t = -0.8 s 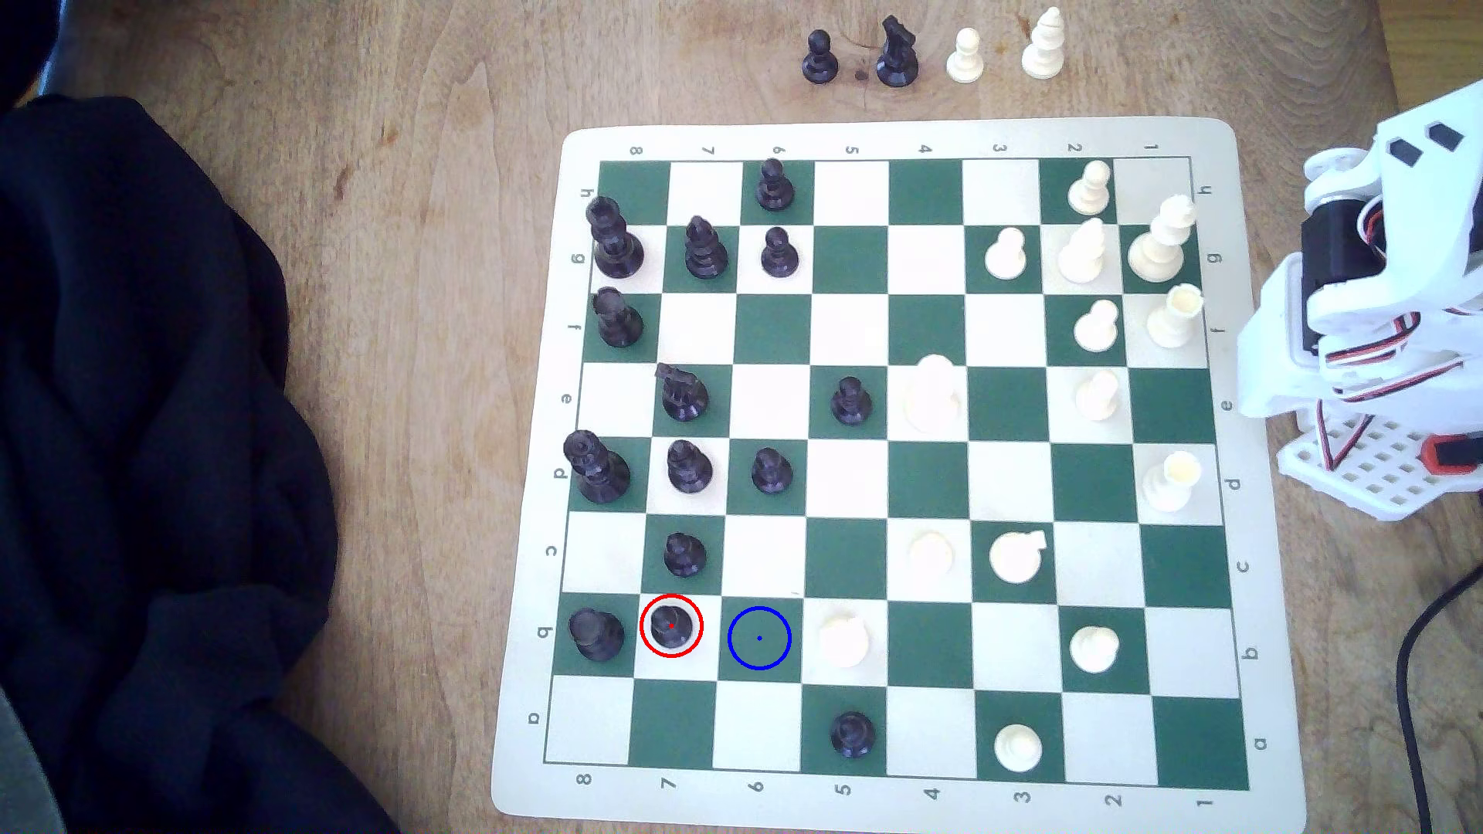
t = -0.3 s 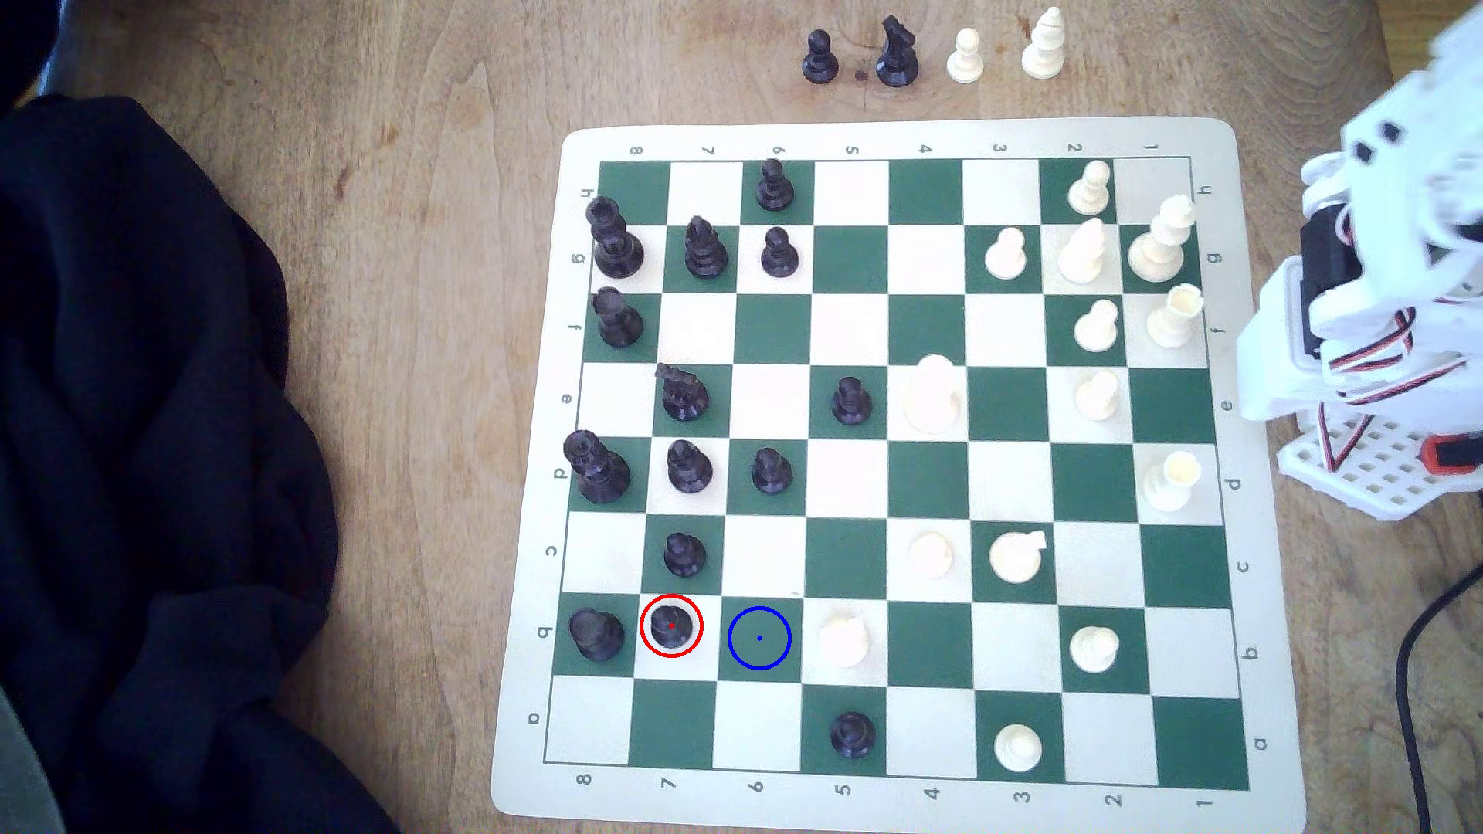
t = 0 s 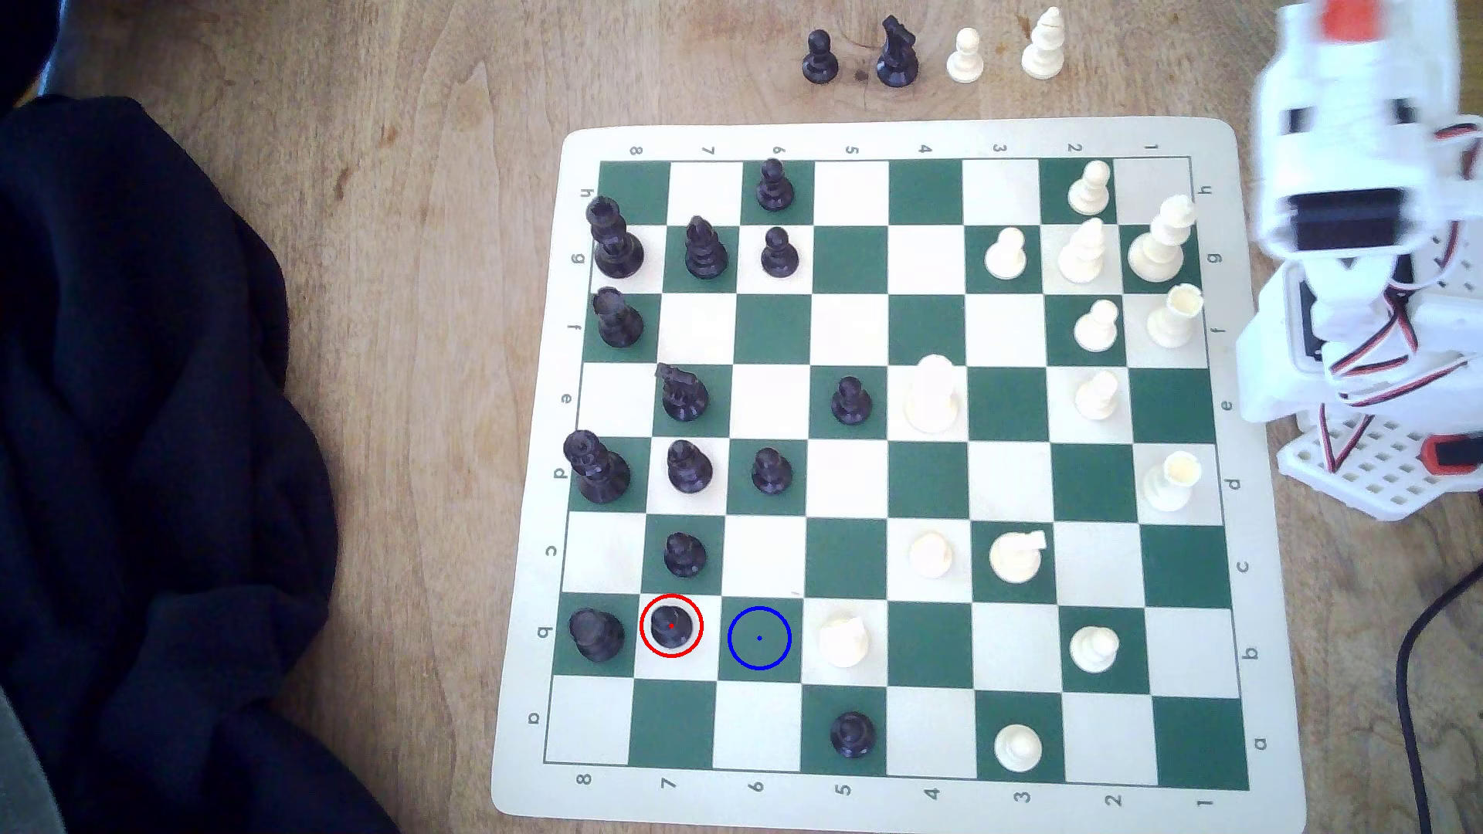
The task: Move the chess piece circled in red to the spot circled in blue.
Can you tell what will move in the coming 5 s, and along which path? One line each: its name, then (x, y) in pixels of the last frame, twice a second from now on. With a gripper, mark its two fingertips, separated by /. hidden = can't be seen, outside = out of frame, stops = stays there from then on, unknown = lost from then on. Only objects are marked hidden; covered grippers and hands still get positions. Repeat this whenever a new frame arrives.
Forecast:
black pawn: (672, 625) (672, 625) (672, 625) (672, 625) (672, 625) (672, 625) (672, 625) (671, 624) (663, 625) (706, 634) (753, 639)
gripper: outside (854, 208)/(854, 211) (802, 404)/(806, 405) (709, 544)/(732, 543) (678, 590)/(711, 587) (665, 617)/(699, 613) (649, 627)/(682, 623) (660, 628)/(684, 625) (653, 647)/(665, 645) (697, 655)/(710, 653) (728, 660)/(741, 657)

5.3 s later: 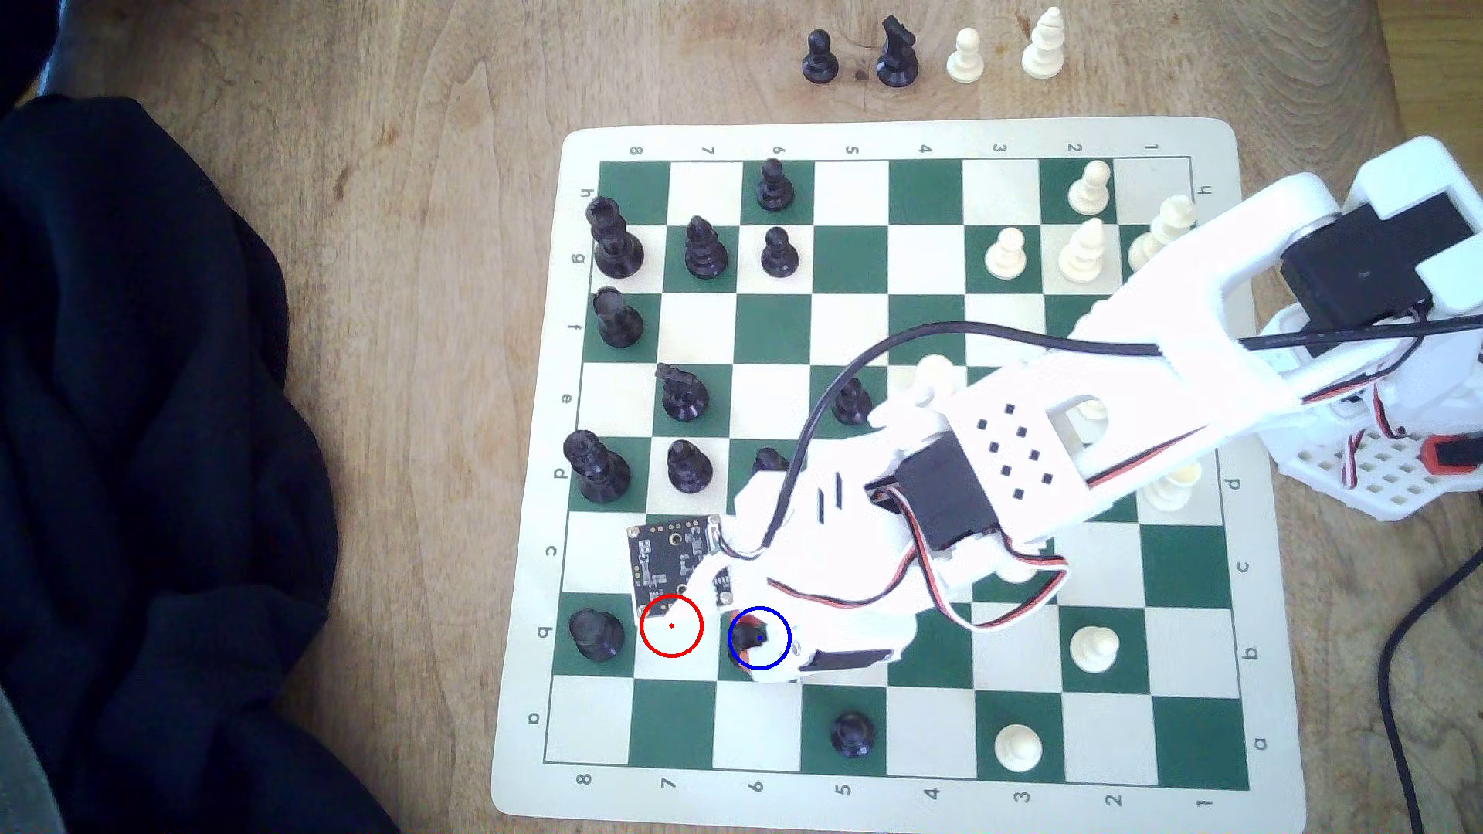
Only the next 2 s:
gripper: (737, 659)/(749, 656) (750, 650)/(762, 647) (778, 635)/(821, 622) (831, 604)/(875, 590) (929, 473)/(966, 473)

